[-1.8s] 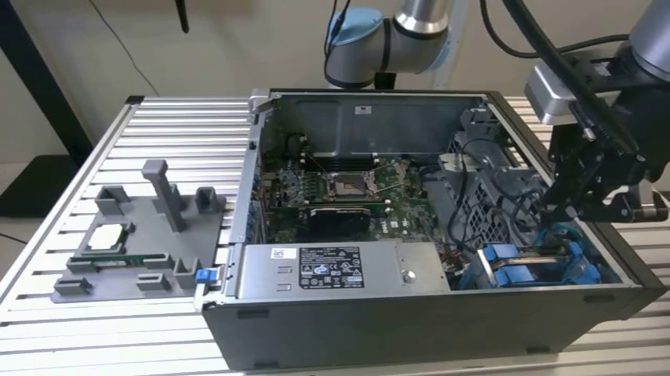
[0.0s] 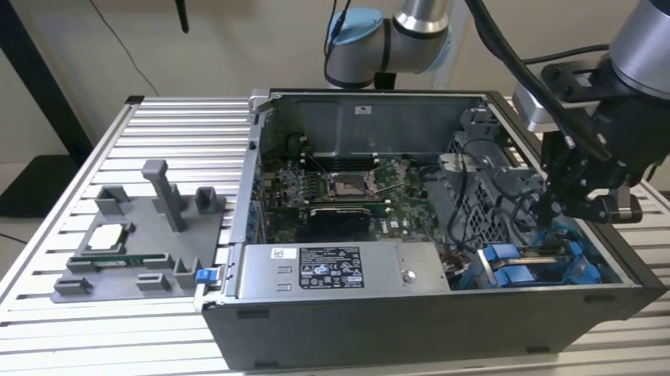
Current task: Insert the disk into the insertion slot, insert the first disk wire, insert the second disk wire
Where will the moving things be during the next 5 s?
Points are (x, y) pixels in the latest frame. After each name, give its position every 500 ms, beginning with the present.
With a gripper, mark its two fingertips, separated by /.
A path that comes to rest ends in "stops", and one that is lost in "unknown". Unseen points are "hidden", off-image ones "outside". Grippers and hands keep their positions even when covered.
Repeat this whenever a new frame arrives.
gripper: (546, 211)/(546, 211) (544, 213)/(544, 213) (535, 177)/(566, 242) (533, 179)/(566, 246) (541, 220)/(541, 220) (542, 220)/(542, 220) (542, 220)/(542, 220) (541, 216)/(541, 216) (539, 210)/(539, 210) (534, 176)/(562, 245) (533, 179)/(560, 249)

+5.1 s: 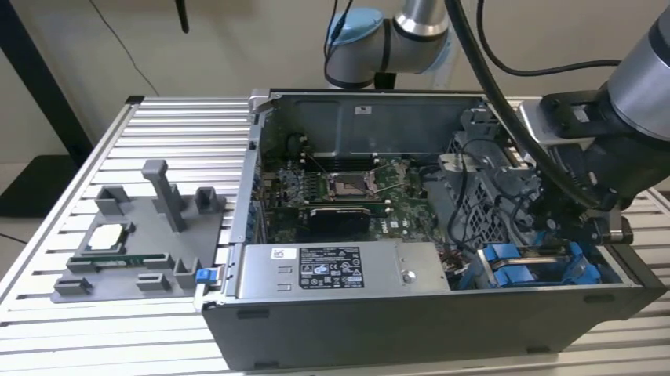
gripper: (533, 180)/(560, 249) (538, 217)/(539, 219) (538, 218)/(538, 218) (538, 221)/(538, 221) (541, 232)/(541, 232) (540, 233)/(540, 233) (541, 235)/(541, 235) (539, 237)/(539, 237) stops

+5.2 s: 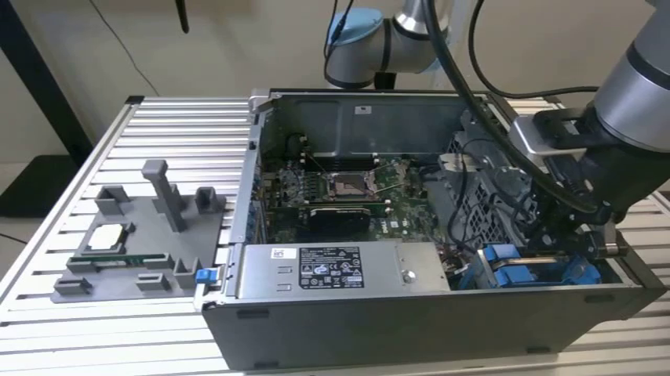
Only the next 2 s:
gripper: (537, 240)/(537, 240) (534, 243)/(534, 243) (525, 205)/(556, 272) (532, 195)/(564, 262) (539, 183)/(574, 251)

